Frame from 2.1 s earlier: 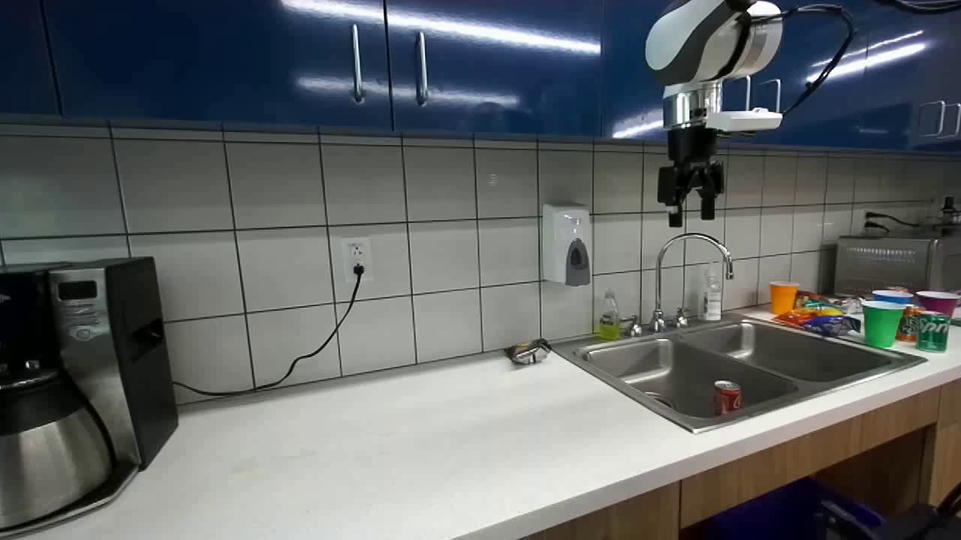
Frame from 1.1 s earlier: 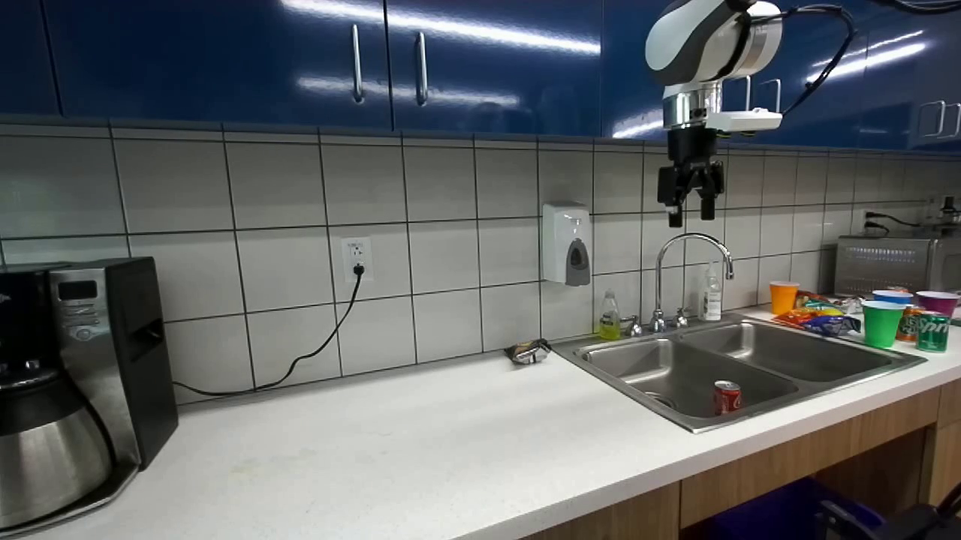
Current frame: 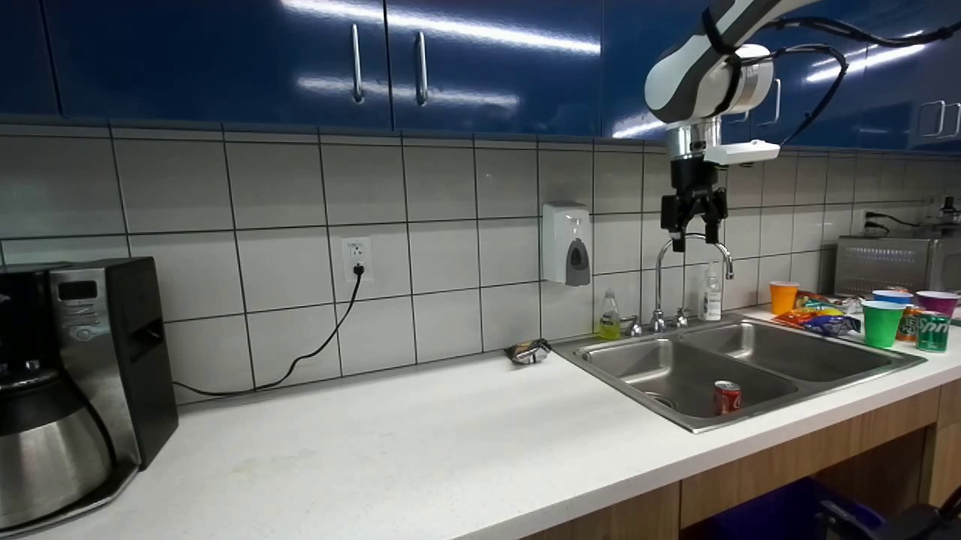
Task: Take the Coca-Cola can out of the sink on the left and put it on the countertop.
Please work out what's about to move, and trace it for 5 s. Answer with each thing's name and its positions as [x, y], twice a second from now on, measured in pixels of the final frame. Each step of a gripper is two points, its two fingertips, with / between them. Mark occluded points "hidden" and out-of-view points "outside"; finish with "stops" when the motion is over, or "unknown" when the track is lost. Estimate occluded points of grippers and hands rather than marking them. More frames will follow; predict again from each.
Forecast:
gripper: [710, 242]/[682, 251] [727, 261]/[697, 270] [741, 281]/[709, 290] [748, 303]/[715, 312] [748, 327]/[716, 336] [749, 341]/[716, 350] [756, 357]/[723, 366] [759, 369]/[725, 378] [760, 378]/[726, 386] [752, 381]/[719, 390] [748, 387]/[715, 395]

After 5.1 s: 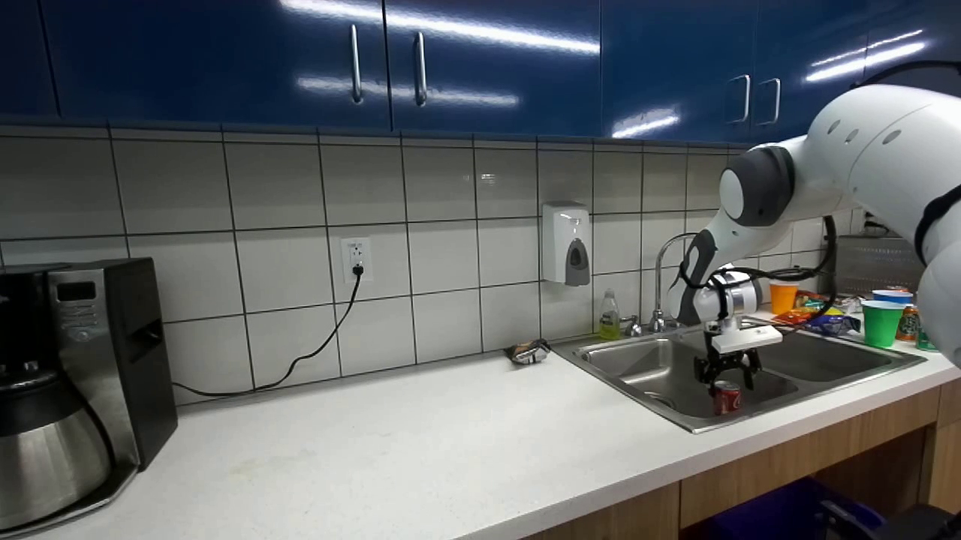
red Coca-Cola can: [727, 405] [727, 405] [727, 402] [726, 398] [718, 381] [712, 361] [710, 351] [709, 344] [695, 347] [674, 356] [650, 367]
gripper: [748, 387]/[715, 396] [748, 391]/[715, 400] [742, 396]/[718, 402] [739, 395]/[716, 401] [729, 375]/[707, 381] [724, 355]/[702, 361] [721, 346]/[700, 352] [720, 337]/[698, 344] [705, 340]/[684, 347] [683, 348]/[664, 357] [658, 358]/[641, 368]

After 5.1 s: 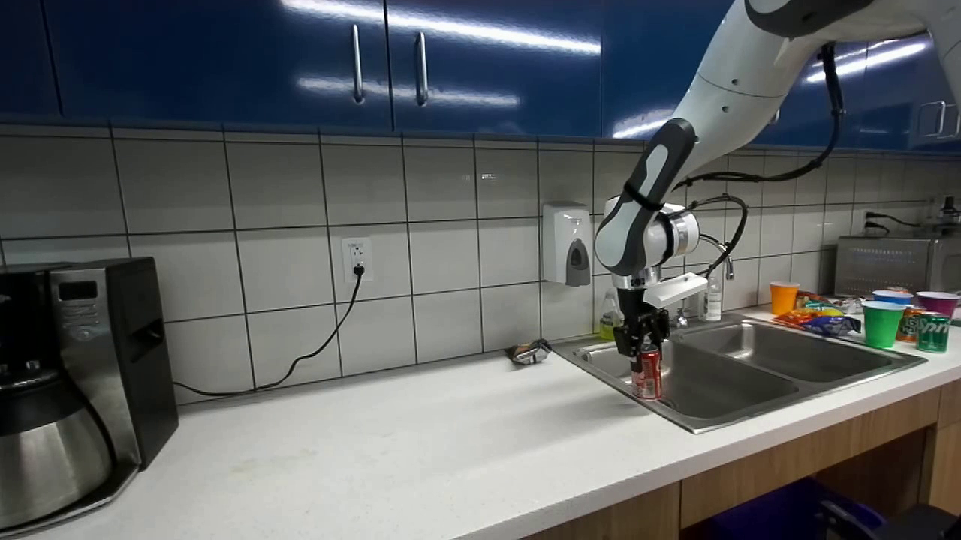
red Coca-Cola can: [647, 369] [641, 379] [637, 387] [639, 391] stops
gripper: [656, 359]/[639, 370] [645, 369]/[629, 381] [646, 375]/[630, 387] [647, 378]/[631, 389] [650, 381]/[633, 393] [651, 381]/[636, 393] [658, 375]/[635, 393] [656, 368]/[633, 386] [653, 350]/[630, 367] [655, 341]/[632, 359] [664, 334]/[640, 351]

